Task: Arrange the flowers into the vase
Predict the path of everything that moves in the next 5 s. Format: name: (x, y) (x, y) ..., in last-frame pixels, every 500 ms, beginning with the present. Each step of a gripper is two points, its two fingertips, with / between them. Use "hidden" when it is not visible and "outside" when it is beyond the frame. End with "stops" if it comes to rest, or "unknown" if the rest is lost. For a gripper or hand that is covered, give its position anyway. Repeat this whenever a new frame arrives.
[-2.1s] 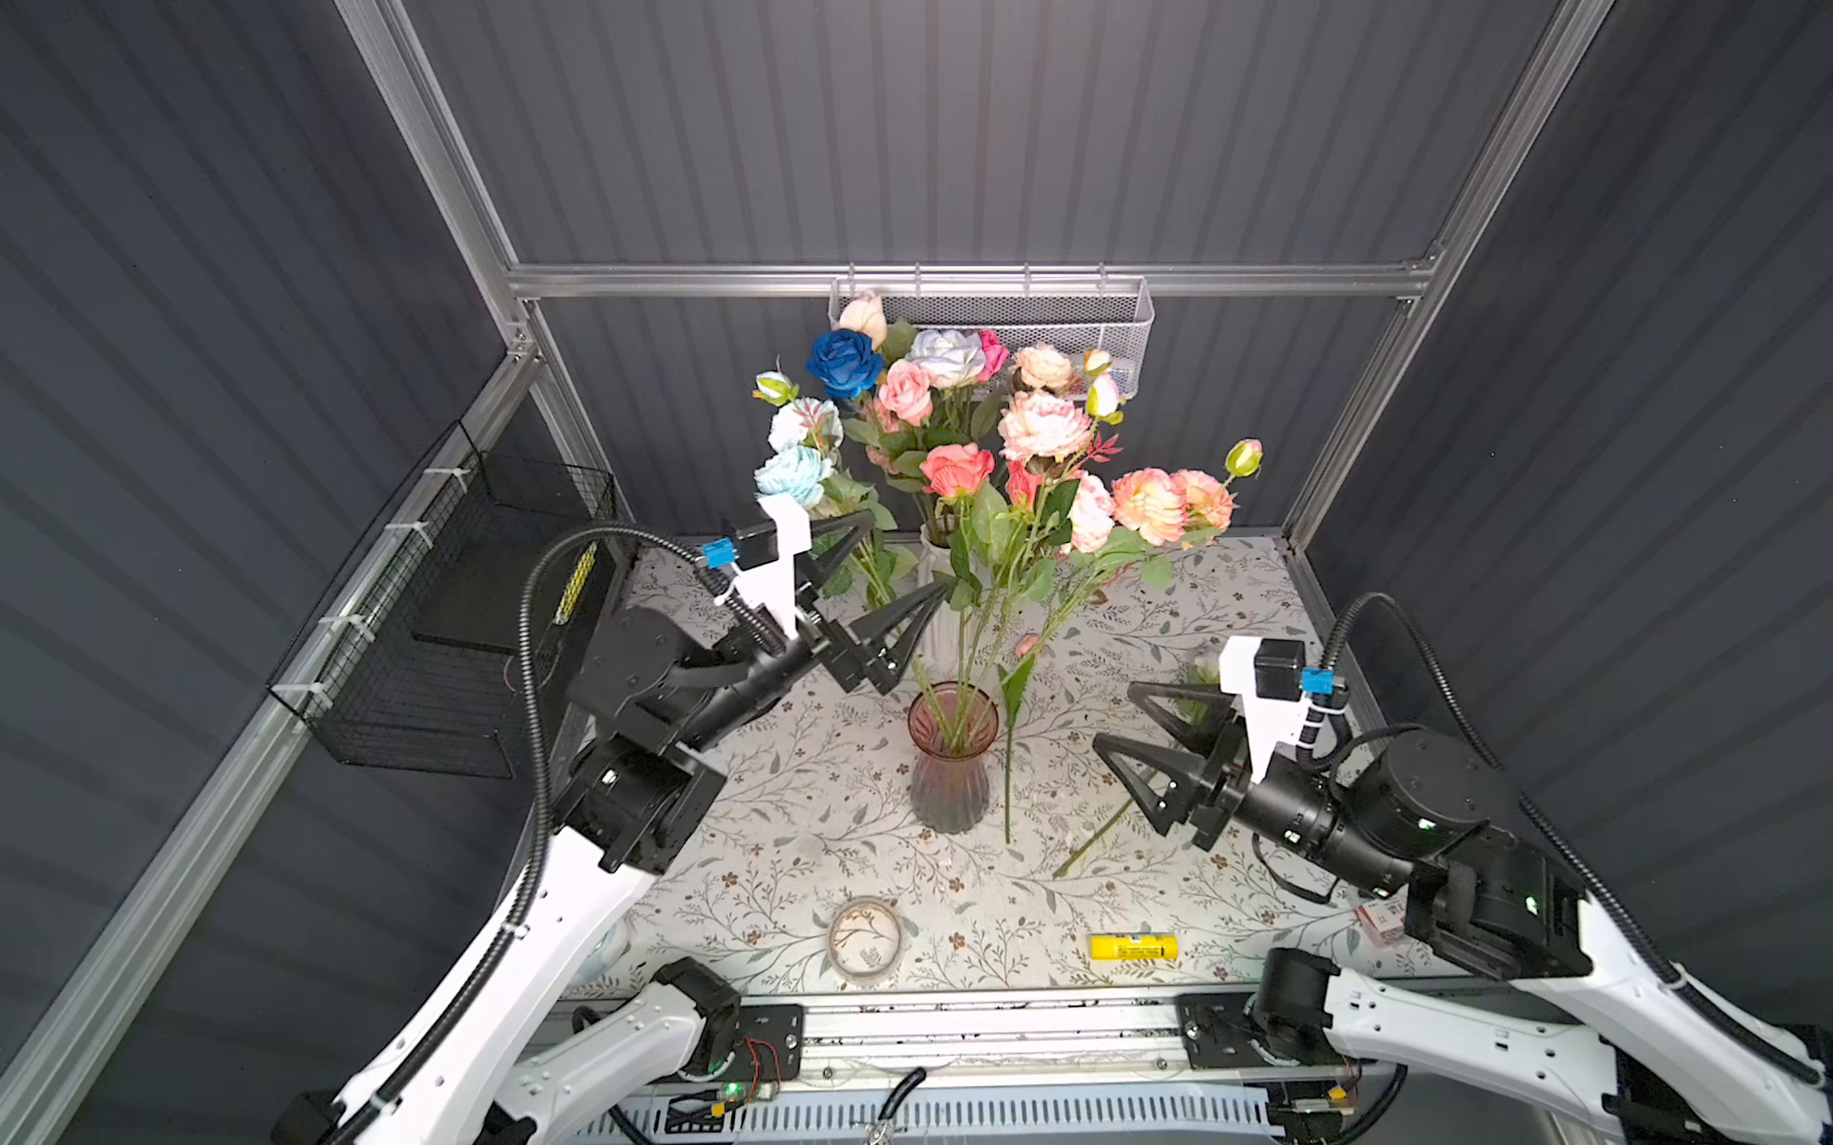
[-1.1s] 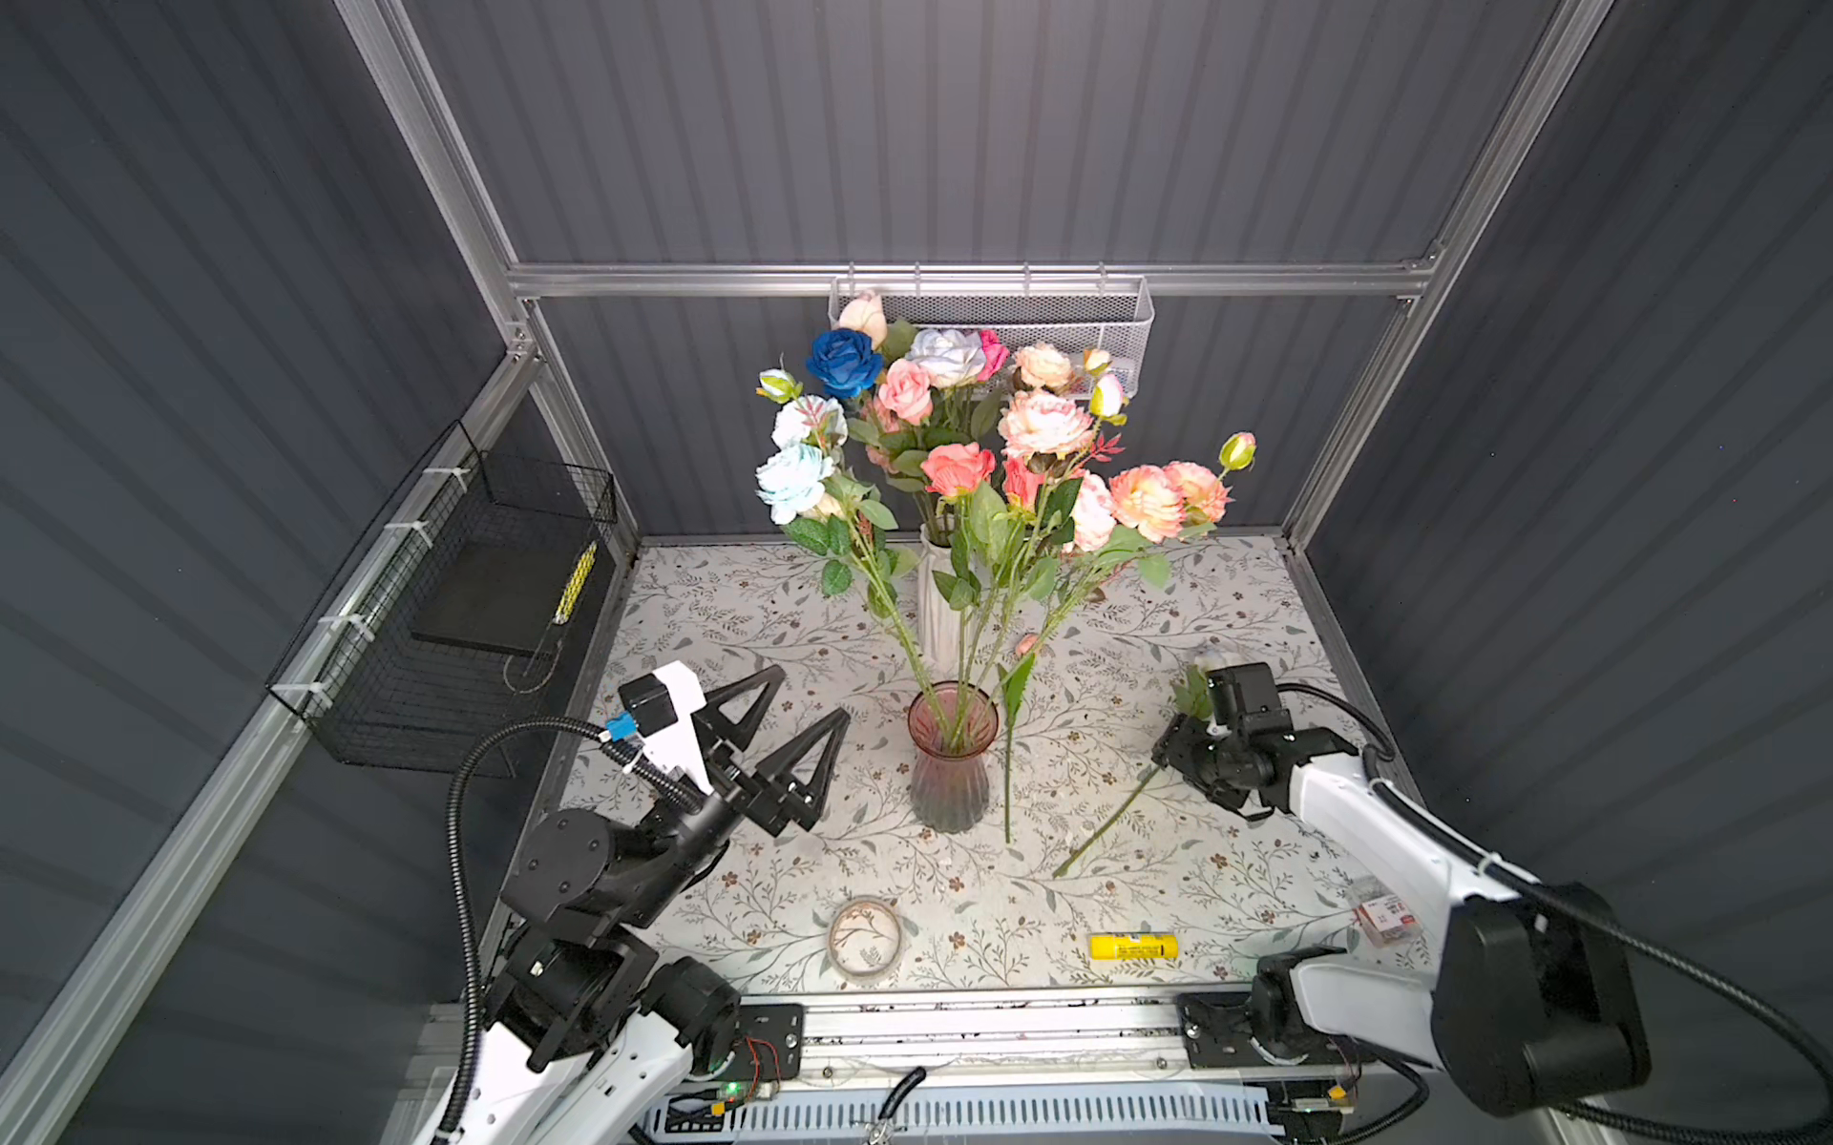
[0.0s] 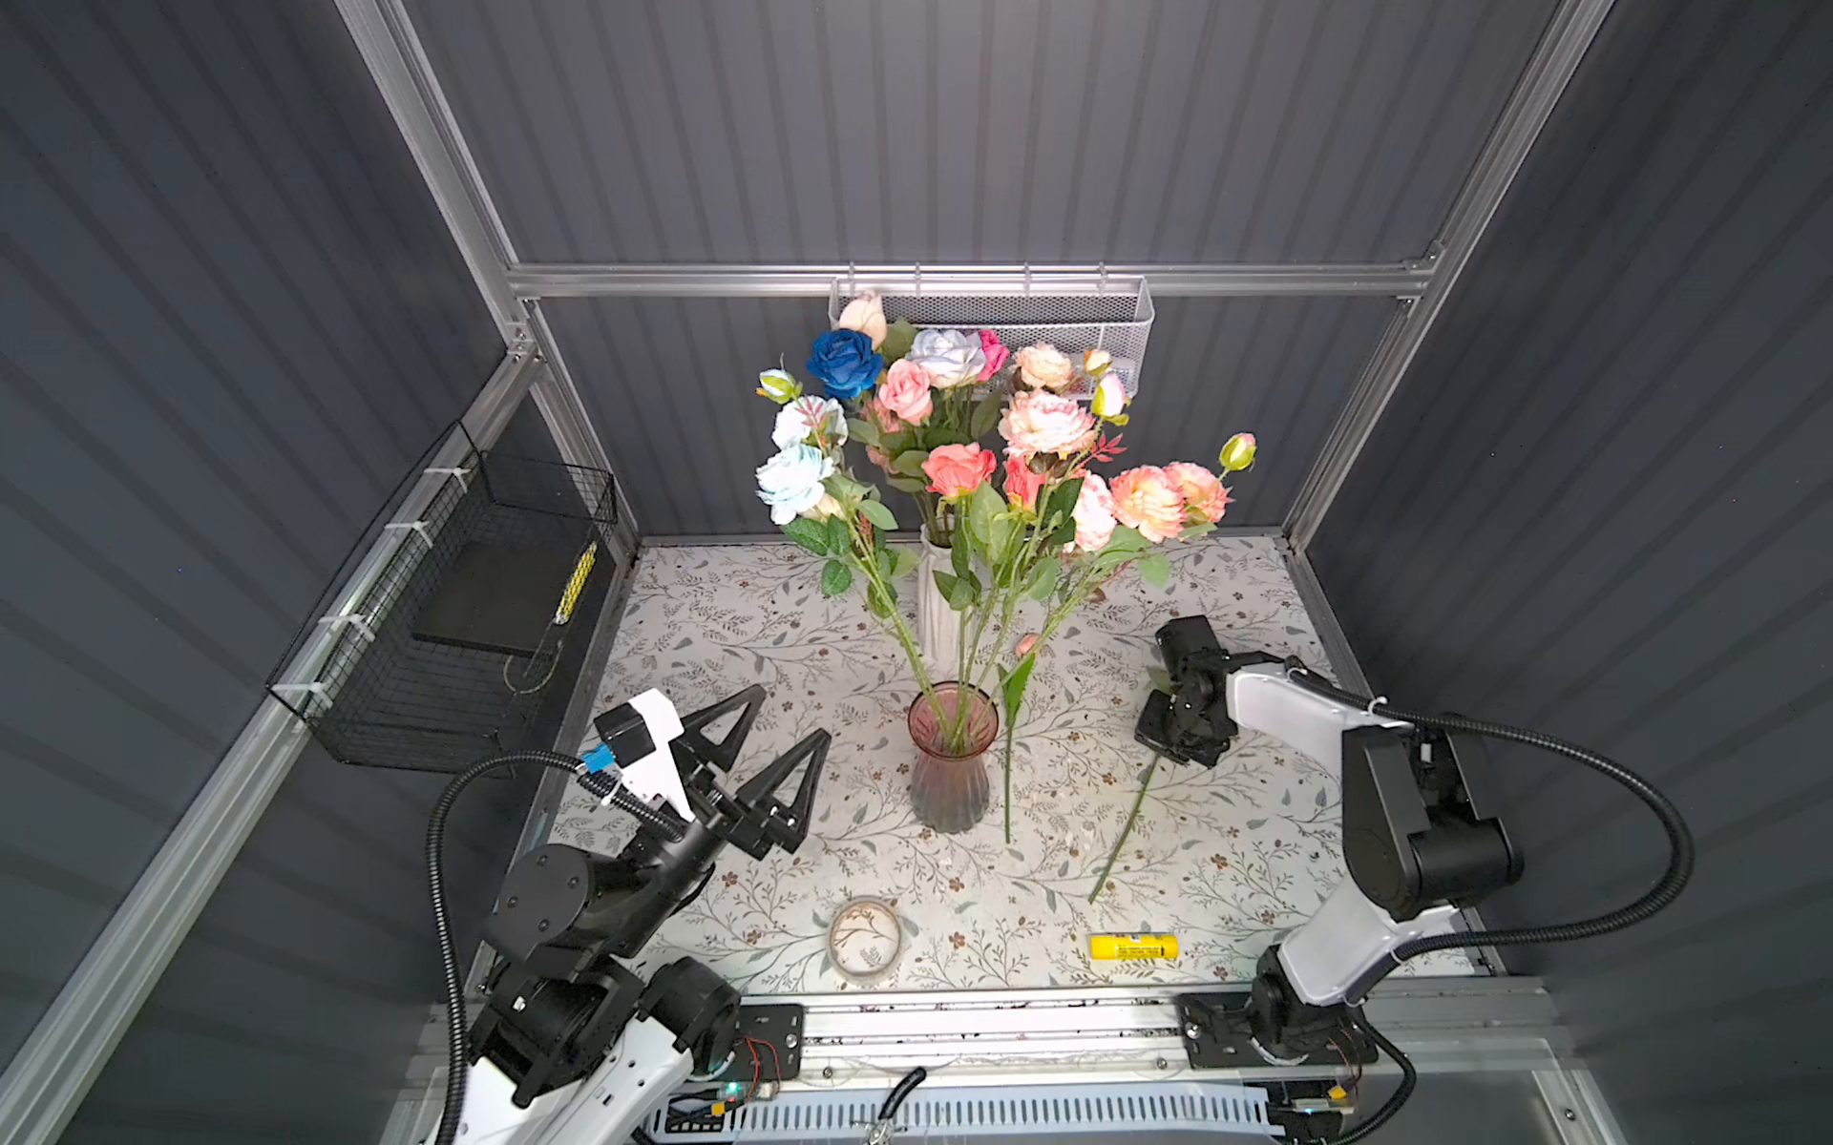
white rose with long stem: (1157, 736) (1202, 683) (1223, 643) (1218, 621) (1085, 580) (1006, 528) (948, 493) (976, 523) (972, 599) stops
left gripper: (762, 687)/(828, 733) (775, 672)/(843, 714) (819, 653)/(879, 710) (890, 635)/(935, 715) (951, 638)/(969, 702) (957, 628)/(965, 662) (964, 619)/(964, 628) (973, 611)/(973, 619) (889, 560)/(956, 606) (825, 617)/(895, 680) (795, 677)/(856, 743)
right gripper: (1146, 739)/(1166, 747) (1180, 703)/(1191, 704) (1184, 697)/(1192, 692) (1163, 713)/(1169, 705) (1067, 713)/(1072, 697) (1055, 692)/(1069, 658) (1057, 680)/(1078, 631) (1115, 701)/(1138, 650) (1098, 731)/(1126, 675) (1057, 779)/(1099, 749) (1035, 769)/(1078, 760)

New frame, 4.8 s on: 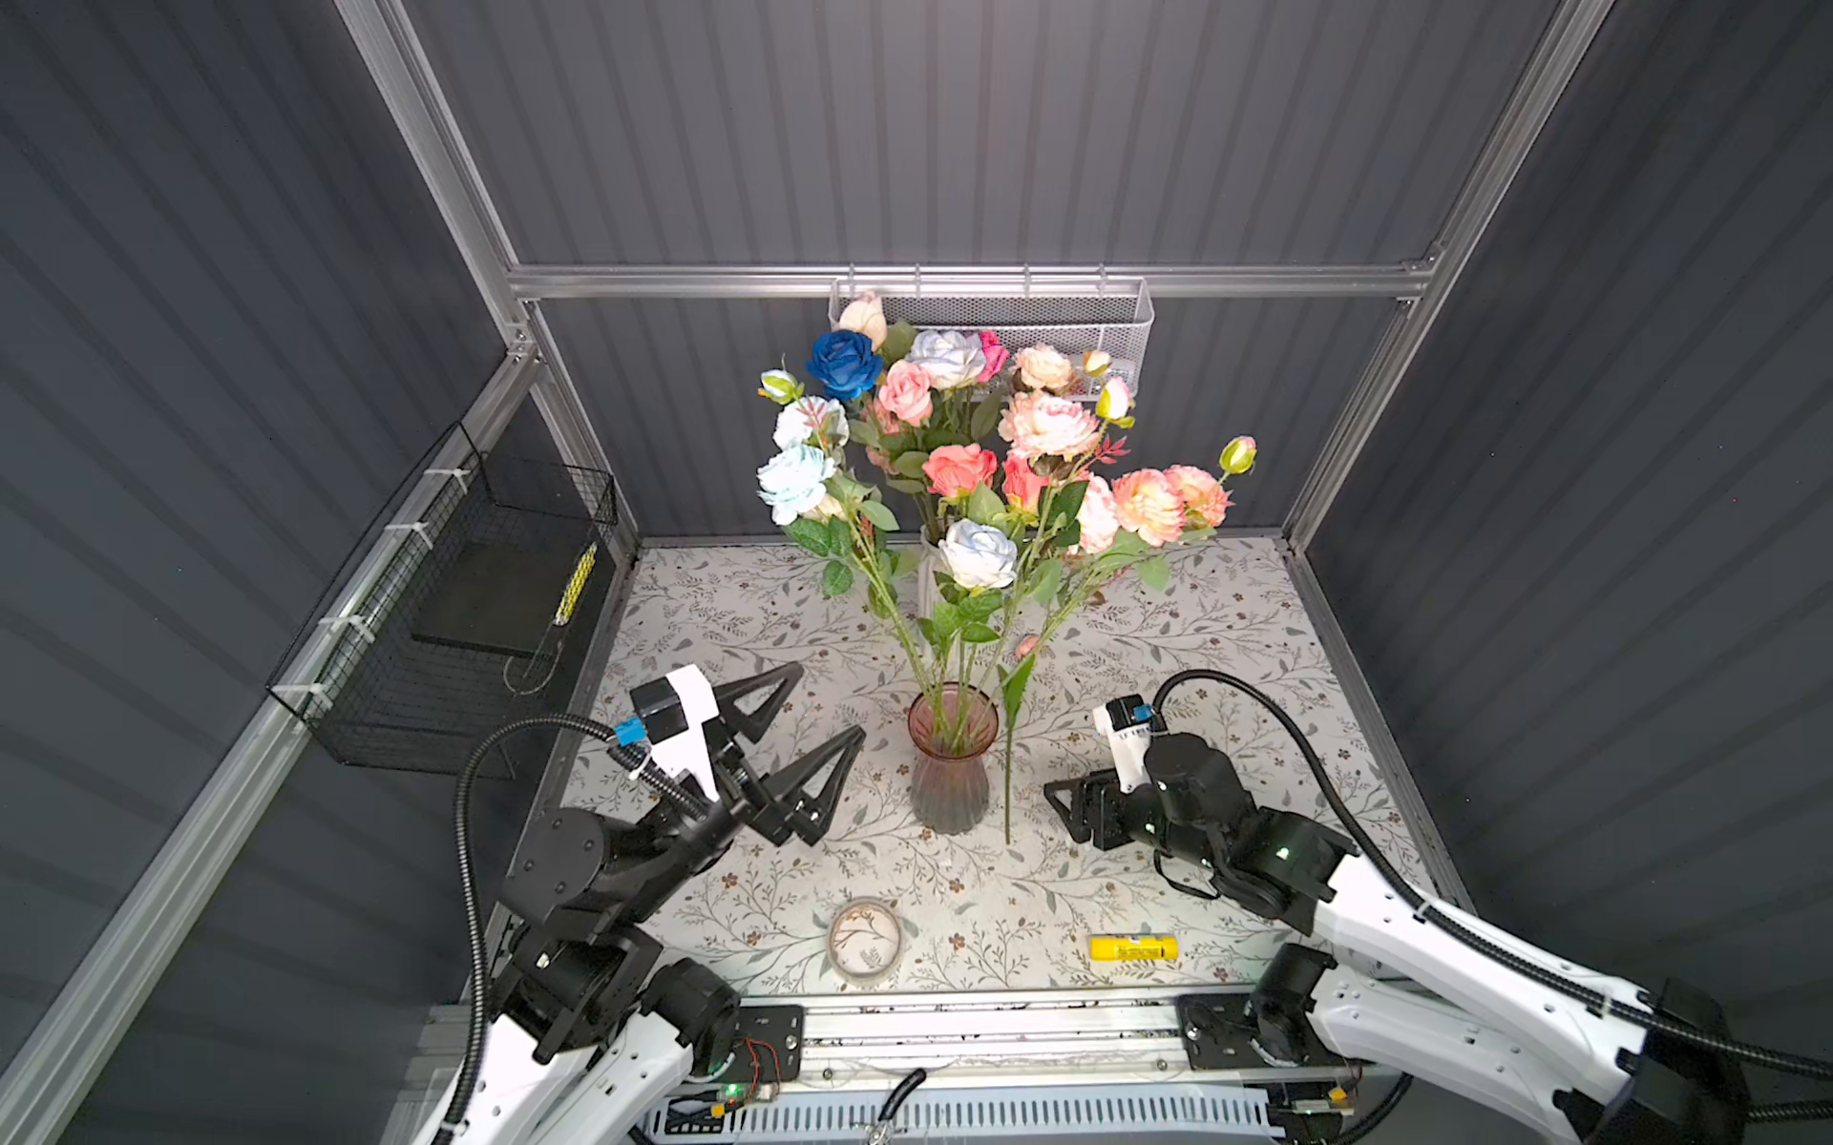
pale pink tulip: (1014, 721) (1014, 721) (1014, 721) (1022, 721) (1074, 716) (1074, 716) (1082, 718) (1118, 701) (1214, 664) (1272, 613) (1137, 587)
left gripper: (802, 664)/(865, 730) (788, 691)/(847, 757) (788, 696)/(845, 761) (788, 696)/(845, 761) (785, 693)/(845, 756) (782, 698)/(842, 759) (786, 698)/(848, 754) (794, 693)/(858, 748) (804, 685)/(865, 739) (842, 676)/(890, 744) (925, 658)/(945, 739)
right gripper: (1042, 787)/(1091, 776) (1024, 747)/(1060, 741) (1002, 730)/(1031, 724) (1014, 730)/(1028, 727) (1071, 736)/(1088, 730) (1057, 730)/(1088, 727) (1075, 738)/(1094, 735) (1110, 729)/(1123, 727) (1185, 708)/(1195, 703) (1226, 683)/(1235, 676) (1117, 684)/(1123, 676)

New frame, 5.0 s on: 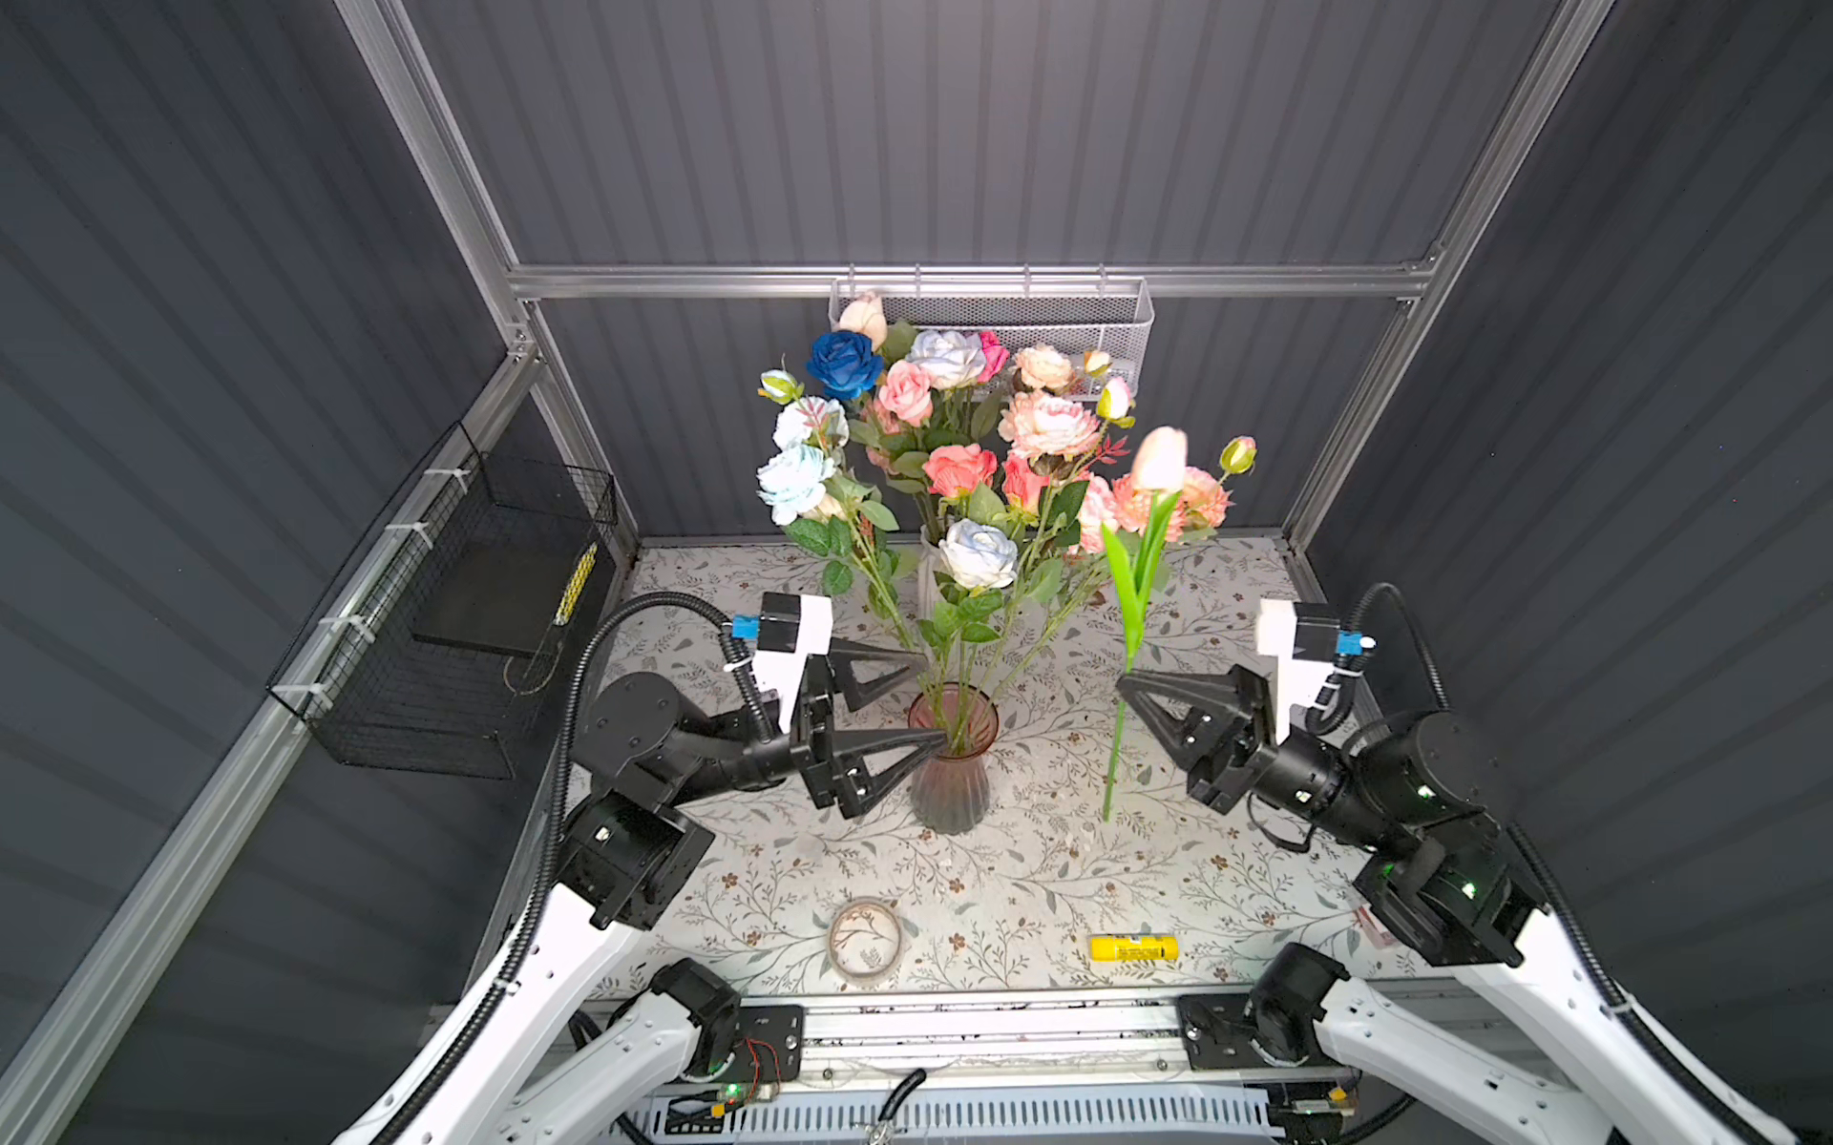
pale pink tulip: (1137, 587) (991, 570) (977, 532) (954, 508) (959, 544) (938, 632) (958, 735) stops
left gripper: (925, 658)/(945, 739) (959, 635)/(968, 696) (982, 664)/(982, 676) (968, 625)/(968, 635) (971, 624)/(971, 633) (979, 656)/(979, 665) (875, 616)/(929, 680) (774, 650)/(840, 644) (755, 677)/(813, 675) (741, 698)/(793, 702) (726, 693)/(775, 693)
right gripper: (1117, 684)/(1123, 676) (988, 670)/(991, 661) (968, 633)/(974, 627) (1089, 663)/(1105, 633) (1189, 687)/(1206, 647) (1178, 695)/(1203, 647) (1140, 741)/(1189, 679) (1102, 760)/(1167, 729) (1109, 744)/(1181, 727) (1126, 722)/(1199, 715) (1171, 684)/(1224, 686)

